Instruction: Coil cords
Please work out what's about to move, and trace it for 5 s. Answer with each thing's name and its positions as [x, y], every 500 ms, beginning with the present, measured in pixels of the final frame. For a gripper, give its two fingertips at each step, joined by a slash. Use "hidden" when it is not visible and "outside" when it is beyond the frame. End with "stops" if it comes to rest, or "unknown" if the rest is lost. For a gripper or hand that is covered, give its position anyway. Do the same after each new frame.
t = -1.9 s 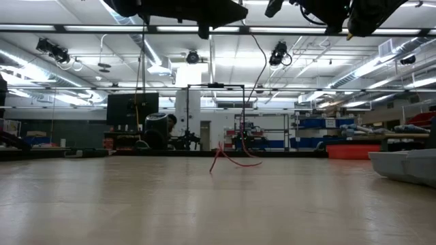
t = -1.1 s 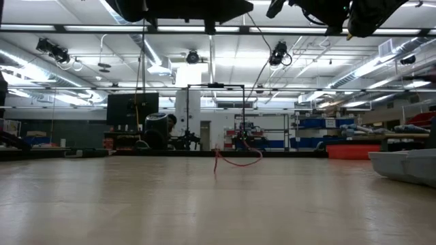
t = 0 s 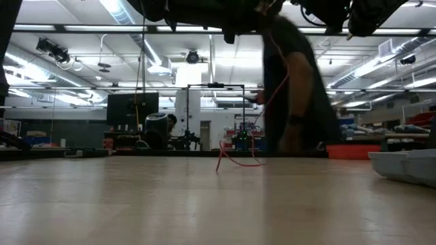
black wire spool: hidden [259, 0] [270, 4] [285, 8] [289, 20] [286, 38] [284, 57] [279, 60] [272, 52] [262, 29] [252, 4]
red wire: [258, 116] [245, 115] [234, 118] [222, 122] [208, 121] [205, 116] [210, 111] [222, 113] [234, 105] [240, 105] [245, 106]
robot's left gripper: [273, 22]/[273, 22] [261, 35]/[261, 35] [239, 51]/[239, 51] [236, 61]/[236, 61] [220, 71]/[220, 71] [200, 57]/[200, 57] [212, 34]/[212, 34] [229, 34]/[229, 34] [241, 20]/[241, 20] [244, 10]/[244, 10] [250, 34]/[250, 34]
robot's right gripper: outside outside outside outside [299, 17]/[299, 17] [298, 32]/[298, 32] [294, 53]/[294, 53] [291, 55]/[291, 55] [286, 51]/[286, 51] [273, 31]/[273, 31] outside

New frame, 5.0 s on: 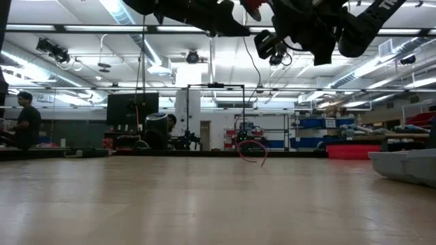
black wire spool: [252, 4] hidden hidden hidden [259, 0] [256, 0] [252, 1] [247, 2] [244, 3] stops
red wire: [245, 106] [246, 110] [244, 112] [245, 114] [246, 115] [253, 117] [260, 116] stops
robot's left gripper: [250, 34]/[250, 34] [254, 42]/[254, 42] [252, 49]/[252, 49] [254, 42]/[254, 40] [245, 29]/[245, 27] [228, 49]/[228, 48] [251, 32]/[252, 29] [255, 31]/[259, 23] [264, 41]/[269, 32] [265, 63]/[269, 56] [264, 65]/[268, 60]
robot's right gripper: outside outside outside outside outside outside outside [257, 0]/[256, 0] stops

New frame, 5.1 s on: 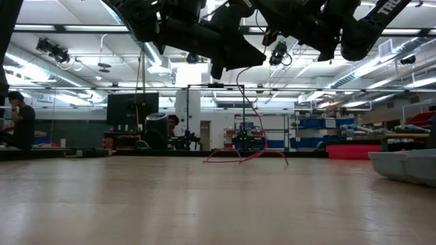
black wire spool: [243, 3] [244, 4] [246, 34] [248, 43] [253, 45] [259, 52] [260, 46] [259, 31] [258, 18] [255, 11] [250, 10]
red wire: [259, 118] [255, 120] [246, 122] [240, 121] [238, 120] [235, 119] [237, 115] [246, 114] [257, 115] [264, 116] [263, 115]
robot's left gripper: [263, 62]/[266, 58] [254, 75]/[254, 75] [225, 52]/[225, 51] [216, 52]/[216, 52] [211, 56]/[211, 56] [209, 50]/[209, 50] [229, 29]/[229, 29] [254, 28]/[254, 28] [260, 16]/[260, 16] [269, 34]/[269, 34] [265, 42]/[265, 42]
robot's right gripper: outside outside [258, 32]/[258, 32] [259, 44]/[259, 44] [263, 37]/[263, 37] [270, 48]/[270, 48] [272, 44]/[272, 44] [273, 8]/[273, 8] [272, 8]/[272, 8] [270, 9]/[270, 9] [263, 8]/[263, 8]

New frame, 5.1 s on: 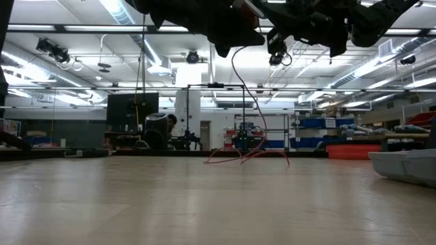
black wire spool: [249, 10] [258, 5] [260, 15] [262, 24] [268, 22] [271, 26] [267, 26] [261, 18] [255, 19] [252, 22] [248, 22]
red wire: [262, 115] [253, 116] [265, 122] [276, 129] [288, 128] [291, 127] [288, 127] [283, 126] [281, 126] [280, 127] [275, 128]
robot's left gripper: [264, 41]/[264, 41] [251, 18]/[251, 18] [247, 14]/[247, 14] [247, 29]/[246, 27] [241, 37]/[240, 35] [247, 31]/[248, 29] [239, 32]/[240, 29] [239, 29]/[241, 24] [242, 24]/[244, 19] [243, 22]/[244, 22] [240, 24]/[240, 24]
robot's right gripper: [262, 8]/[262, 8] [271, 4]/[271, 4] [279, 19]/[279, 19] [276, 22]/[275, 22] [281, 16]/[281, 16] [288, 25]/[288, 25] [276, 27]/[276, 27] [272, 20]/[272, 20] [261, 23]/[261, 23] [261, 23]/[260, 24] [281, 39]/[281, 42]

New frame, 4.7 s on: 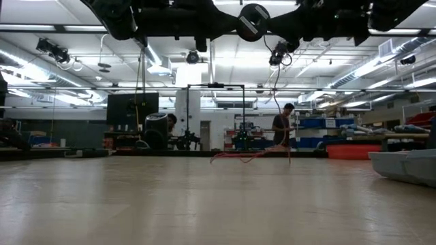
black wire spool: [253, 22] [246, 21] [245, 19] [244, 20] [243, 21] [241, 40] [242, 49] [245, 52] [248, 44] [246, 41] [245, 37]
red wire: [281, 127] [272, 130] [271, 129] [270, 129] [268, 129] [248, 128] [232, 120] [243, 123] [249, 127] [238, 120] [229, 114]
robot's left gripper: [244, 22]/[244, 21] [237, 24]/[237, 24] [236, 20]/[236, 20] [237, 17]/[237, 17] [234, 22]/[234, 22] [233, 36]/[233, 36] [234, 50]/[234, 50] [240, 49]/[240, 49] [242, 41]/[242, 41] [241, 34]/[241, 34] [237, 38]/[237, 38]
robot's right gripper: [267, 24]/[265, 27] [279, 54]/[280, 56] [271, 79]/[273, 78] [263, 58]/[265, 58] [257, 61]/[257, 61] [232, 54]/[232, 54] [233, 34]/[233, 34] [261, 49]/[261, 49] [264, 66]/[264, 65] [277, 93]/[278, 91] [277, 74]/[276, 71]

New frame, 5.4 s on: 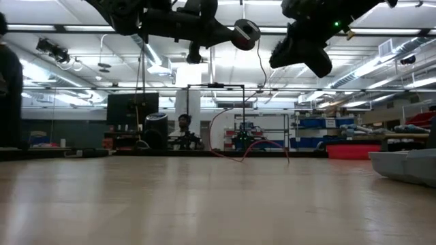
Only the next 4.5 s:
black wire spool: [245, 35] [246, 30] [246, 25] [246, 24] [247, 24] [246, 32] [246, 42] [244, 56] [244, 62] [240, 66]
red wire: [225, 111] [227, 112] [230, 114] [230, 117] [228, 117] [223, 116] [223, 119] [222, 118] [222, 119] [223, 122]
robot's left gripper: [237, 35]/[237, 35] [237, 31]/[237, 31] [237, 27]/[237, 27] [237, 24]/[237, 23] [240, 29]/[240, 29] [239, 38]/[239, 38] [236, 42]/[236, 42] [237, 54]/[237, 54] [236, 59]/[236, 59] [233, 63]/[233, 63]
robot's right gripper: [272, 66]/[272, 62] [266, 63]/[268, 59] [262, 68]/[264, 66] [259, 66]/[259, 66] [239, 67]/[239, 67] [234, 56]/[234, 56] [237, 55]/[237, 55] [236, 41]/[236, 41] [257, 33]/[257, 33] [263, 32]/[263, 32]

